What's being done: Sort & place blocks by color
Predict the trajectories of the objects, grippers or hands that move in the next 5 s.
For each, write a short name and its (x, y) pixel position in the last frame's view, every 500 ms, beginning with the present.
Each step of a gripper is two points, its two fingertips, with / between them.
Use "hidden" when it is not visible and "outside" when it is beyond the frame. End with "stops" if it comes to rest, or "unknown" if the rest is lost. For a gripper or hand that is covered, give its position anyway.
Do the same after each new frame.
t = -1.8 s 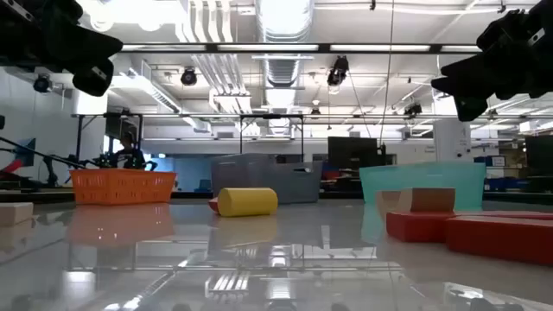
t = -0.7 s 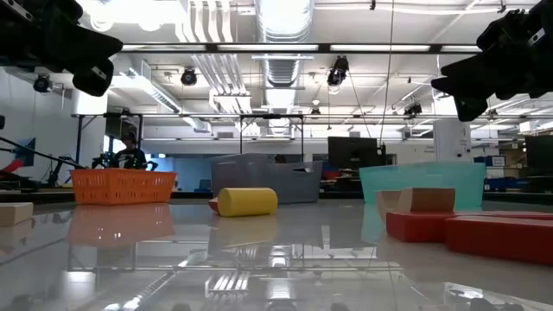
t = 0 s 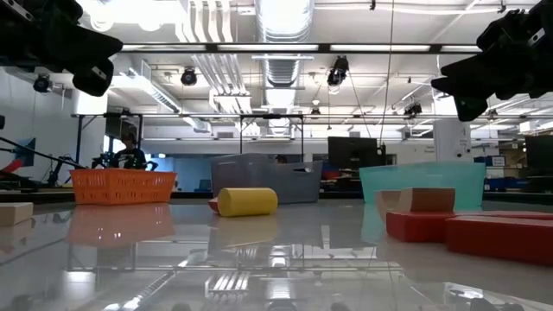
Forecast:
robot's left gripper: (123, 55)/(123, 55) (123, 55)/(123, 55) (123, 55)/(123, 55) outside outside outside outside outside outside outside outside
robot's right gripper: (439, 93)/(431, 103) (438, 90)/(430, 99) (419, 58)/(418, 68) (423, 50)/(423, 63) (412, 40)/(414, 53) (401, 38)/(407, 51) (428, 45)/(440, 57) (477, 60)/(493, 70) outside outside outside

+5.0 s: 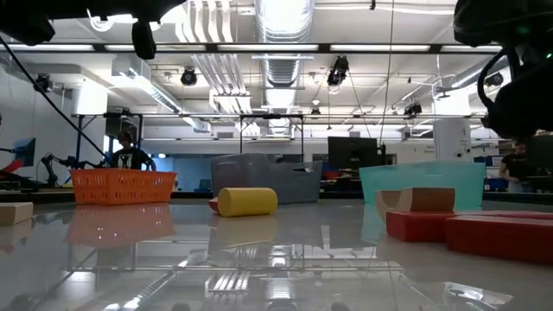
red triangular block: hidden hidden hidden hidden hidden (428, 103) (369, 101) (307, 119) (268, 151) (263, 171) (263, 170)
robot's right gripper: outside outside outside outside outside (422, 106)/(436, 114) (355, 95)/(366, 102) (295, 116)/(303, 122) (258, 143)/(267, 147) (255, 167)/(264, 170) (259, 172)/(268, 174)

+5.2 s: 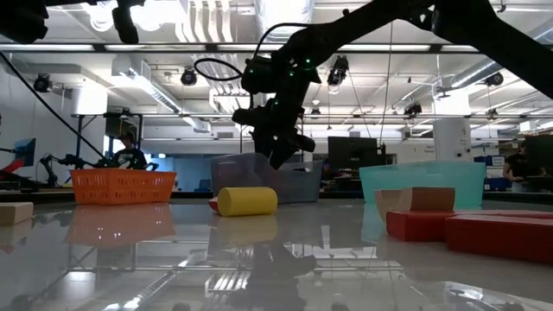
red triangular block: (263, 169) (213, 115) (156, 121) (153, 156) (153, 157) hidden hidden hidden hidden hidden hidden
robot's left gripper: outside outside outside outside outside outside outside (217, 10)/(217, 10) (252, 28)/(252, 28) (260, 132)/(260, 132) (249, 165)/(253, 163)
robot's right gripper: (259, 171)/(268, 173) (204, 98)/(212, 105) (158, 103)/(165, 110) (153, 134)/(162, 142) (153, 137)/(164, 145) (161, 103)/(171, 114) (244, 23)/(249, 35) outside outside outside outside

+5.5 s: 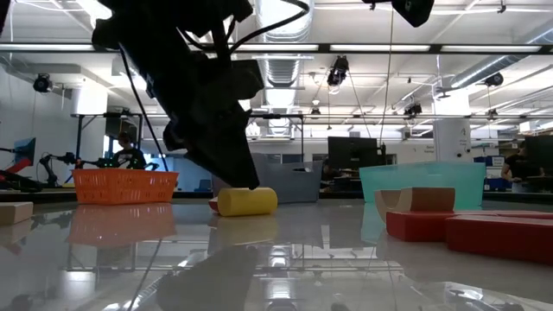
yellow cylinder block: (247, 202) (247, 202) (250, 202) (254, 202) (258, 193) (265, 131) (258, 114) (263, 143) (273, 165) (275, 176) (281, 193)
robot's left gripper: (244, 182)/(255, 179) (243, 185)/(253, 182) (245, 184)/(255, 181) (246, 208)/(257, 206) (247, 209)/(255, 208) (262, 123)/(270, 115) (249, 114)/(256, 108) (257, 145)/(265, 141) (262, 178)/(271, 175) stops
robot's right gripper: outside outside outside/(363, 1) outside/(363, 1) outside/(363, 1) outside/(363, 1) outside/(361, 6) (352, 4)/(356, 18) stops

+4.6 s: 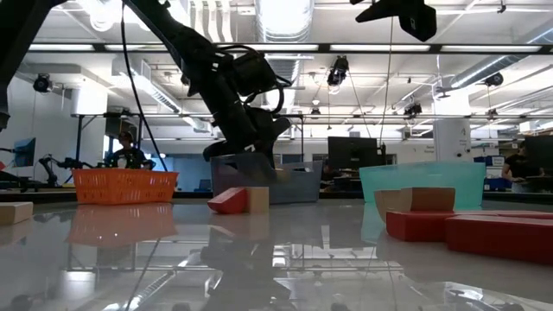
yellow cylinder block: (275, 176) (282, 193) stops
robot's left gripper: (262, 179)/(272, 176) (261, 179)/(275, 175) (266, 143)/(280, 134) (272, 69)/(283, 51) (267, 24)/outside outside outside stops
robot's right gripper: (351, 5)/(356, 20) (351, 5)/(356, 20) outside/(365, 8) outside outside (392, 34)/(415, 46) (387, 113)/(437, 125) (370, 163)/(438, 172) (367, 177)/(430, 183) (381, 215)/(432, 215) (388, 219)/(416, 219)

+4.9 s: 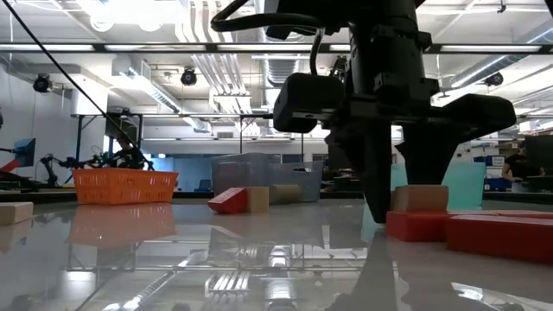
wooden arch block: (417, 206) (395, 157) (384, 113) (392, 116) (410, 159) (413, 177) (411, 186) (410, 195) stops
robot's left gripper: outside outside outside outside (252, 34)/(262, 6) (239, 52)/(251, 26) (241, 58)/(253, 32) (233, 66)/(246, 42) (215, 112)/(230, 93) (224, 150)/(228, 139) (228, 183)/(238, 175)
robot's right gripper: (387, 219)/(418, 219) (375, 187)/(403, 190) (373, 119)/(390, 122) (380, 119)/(391, 122) (405, 167)/(414, 168) (414, 192)/(423, 193) (407, 191)/(419, 192) (394, 170)/(406, 172) (373, 111)/(384, 117) (375, 73)/(386, 81) (372, 78)/(382, 85)

